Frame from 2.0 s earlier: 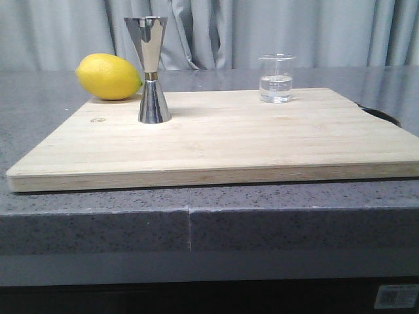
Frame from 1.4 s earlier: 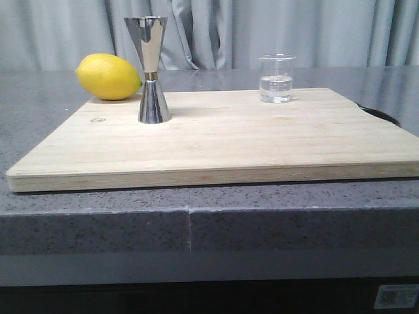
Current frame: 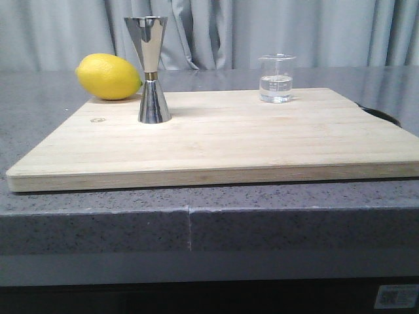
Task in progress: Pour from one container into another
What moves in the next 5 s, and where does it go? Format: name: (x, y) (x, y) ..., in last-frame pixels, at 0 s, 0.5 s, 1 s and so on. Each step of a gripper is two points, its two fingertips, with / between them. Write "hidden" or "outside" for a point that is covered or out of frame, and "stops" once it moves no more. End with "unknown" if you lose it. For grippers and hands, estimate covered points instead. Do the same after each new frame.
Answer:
robot's left gripper: outside outside outside outside outside outside outside outside outside (66, 13)/(78, 8) (92, 46)/(98, 43)

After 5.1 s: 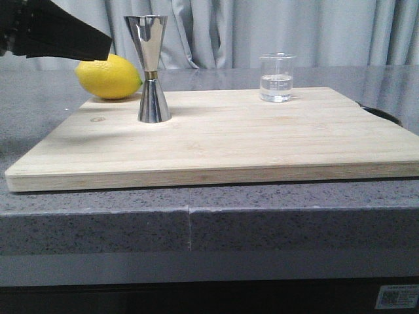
steel jigger: (150, 69) (150, 69) (150, 69) (150, 69) (150, 69) (150, 69) (150, 69) (151, 69) (153, 68) (156, 61) (161, 51)
robot's left gripper: (96, 52)/(102, 49) (111, 55)/(116, 58) (138, 81)/(149, 86) (143, 91)/(157, 93) (158, 74)/(173, 77) (160, 76)/(172, 78) (169, 79)/(174, 80) (170, 79)/(173, 80) (171, 78)/(174, 79) (176, 70)/(178, 71) (180, 64)/(181, 65)
robot's right gripper: outside outside outside outside outside outside outside outside outside outside (404, 39)/outside

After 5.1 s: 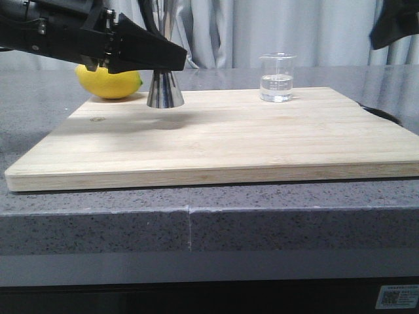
steel jigger: (162, 48) (171, 48) (176, 47) stops
robot's left gripper: (182, 59)/(184, 61) (194, 57)/(195, 58) (197, 56)/(198, 57) (197, 56)/(198, 57) (197, 56)/(198, 57) (197, 56)/(198, 57) (197, 58)/(198, 59) stops
robot's right gripper: (390, 39)/outside (344, 64)/(393, 46) (329, 51)/(381, 42) (286, 80)/(334, 69) (272, 83)/(318, 73) (265, 83)/(310, 76) (256, 69)/(300, 62) (253, 83)/(296, 75) (252, 86)/(295, 79) (251, 76)/(292, 69) (255, 74)/(287, 69)

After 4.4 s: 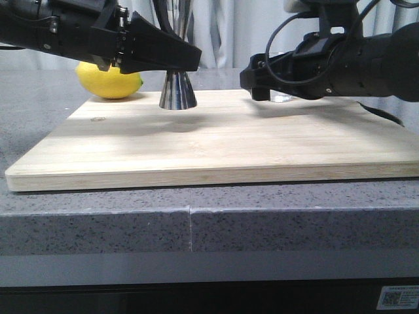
small glass beaker with clear liquid: (277, 78) (277, 78) (277, 78) (275, 78) (275, 76) (275, 70) (274, 64) hidden hidden hidden hidden
robot's right gripper: (251, 79)/(293, 72) (255, 74)/(287, 69) (257, 76)/(285, 71) (259, 78)/(284, 73) (259, 78)/(283, 74) (259, 78)/(283, 74) (260, 66)/(284, 62) (261, 36)/(286, 31) outside outside outside

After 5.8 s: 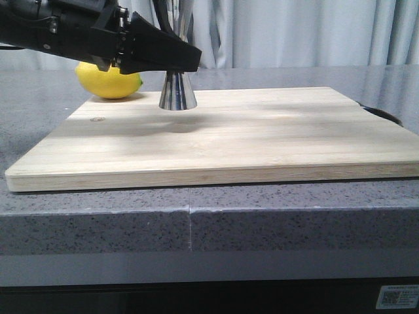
steel jigger: (175, 50) (175, 50) (175, 51) (175, 52) (175, 52) (175, 53) (175, 53) (179, 54) (183, 54) stops
robot's left gripper: (196, 59)/(198, 61) (196, 60)/(198, 61) (196, 60)/(197, 62) (196, 61)/(197, 62) (196, 61)/(197, 62) (196, 62)/(197, 64) (196, 62)/(197, 64) (204, 63)/(205, 64) stops

